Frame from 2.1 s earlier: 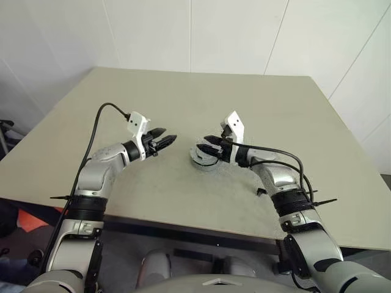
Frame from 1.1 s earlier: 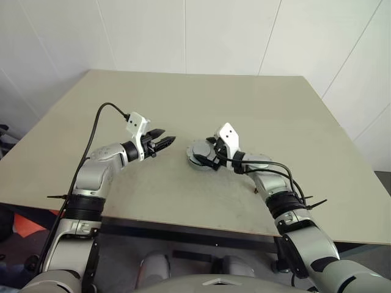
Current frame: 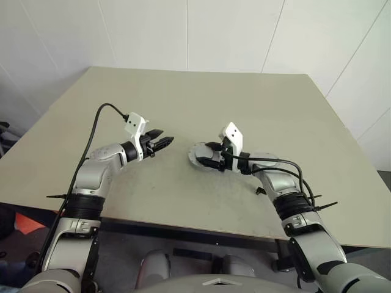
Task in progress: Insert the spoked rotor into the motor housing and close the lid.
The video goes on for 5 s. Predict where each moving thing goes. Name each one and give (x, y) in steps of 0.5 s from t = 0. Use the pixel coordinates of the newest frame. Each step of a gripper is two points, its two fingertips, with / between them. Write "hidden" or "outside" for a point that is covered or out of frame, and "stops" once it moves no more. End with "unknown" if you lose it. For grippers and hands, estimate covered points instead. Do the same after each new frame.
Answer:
left gripper: (174, 137)/(164, 131) (174, 137)/(163, 131) (174, 138)/(163, 131) (173, 138)/(162, 131) (173, 138)/(162, 131) (173, 138)/(162, 132) (173, 139)/(163, 132) (174, 139)/(164, 133) (188, 141)/(181, 139) (199, 145)/(194, 146) (201, 148)/(196, 150)
right gripper: (195, 158)/(205, 144) (194, 157)/(203, 143) (195, 153)/(205, 140) (196, 150)/(206, 137) (197, 152)/(207, 138) (198, 155)/(207, 140) (199, 156)/(208, 141) (198, 155)/(207, 140) (199, 155)/(207, 140) (199, 157)/(208, 141) (200, 158)/(210, 142)

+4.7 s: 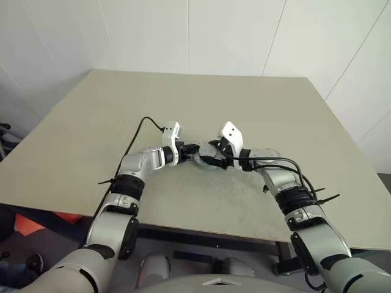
gray round lid: (208, 154) (210, 154) (214, 154) (217, 155) (217, 155) (211, 153) (207, 150) (205, 147) (204, 145) (197, 132) (192, 126)
gray motor housing: (208, 158) (210, 159) (213, 159) (216, 160) (216, 160) (210, 158) (206, 155) (205, 151) (203, 149) (197, 136) (191, 131)
left gripper: (200, 146)/(195, 148) (202, 148)/(197, 151) (204, 150)/(198, 152) (206, 152)/(200, 154) (206, 153)/(201, 155) (201, 152)/(196, 155) (197, 151)/(192, 153) (195, 148)/(190, 151) (192, 146)/(187, 148) (179, 136)/(174, 140) (161, 121)/(157, 128)
right gripper: (199, 157)/(208, 142) (200, 159)/(211, 141) (214, 140)/(228, 129) (224, 138)/(239, 138) (221, 152)/(233, 162) (209, 149)/(220, 162) (199, 145)/(210, 159) (193, 147)/(203, 160) (189, 147)/(199, 159) (183, 136)/(193, 149) (179, 134)/(189, 145)

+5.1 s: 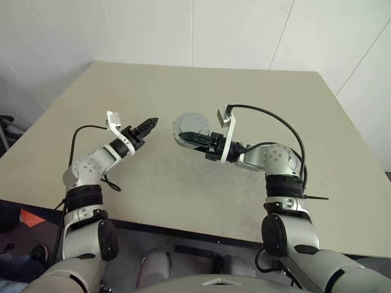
gray round lid: (191, 127) (191, 131) (185, 134) (186, 132) (186, 131) (185, 133) (149, 125) (126, 130) (115, 134) (106, 137) (106, 137)
gray motor housing: (191, 132) (190, 136) (185, 139) (186, 137) (186, 136) (185, 137) (149, 128) (127, 134) (115, 137) (107, 141) (106, 141)
left gripper: (158, 118)/(153, 125) (162, 113)/(163, 126) (185, 117)/(179, 132) (188, 123)/(183, 134) (186, 123)/(182, 134) (186, 125)/(181, 135) (146, 117)/(146, 126) (123, 123)/(125, 132) (111, 126)/(113, 136) (98, 128)/(101, 143) (77, 115)/(76, 137)
right gripper: (178, 135)/(189, 146) (177, 140)/(188, 151) (172, 144)/(185, 154) (173, 141)/(185, 153) (173, 140)/(185, 151) (172, 134)/(182, 144) (175, 140)/(182, 145) (175, 140)/(182, 145) (173, 140)/(180, 145) (172, 141)/(179, 146) (175, 134)/(186, 134)

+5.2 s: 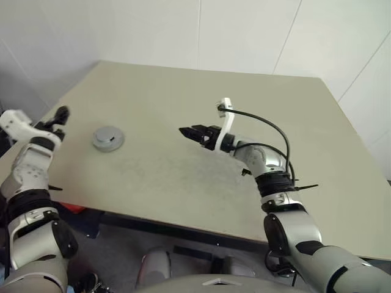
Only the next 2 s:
left gripper: (65, 107)/(63, 131) (151, 130)/(137, 126) (181, 143)/(164, 130) (183, 140)/(167, 127) (183, 139)/(167, 126)
right gripper: (178, 129)/(191, 126) (217, 131)/(230, 122) (222, 143)/(234, 132) (224, 139)/(237, 128) (224, 136)/(237, 125)

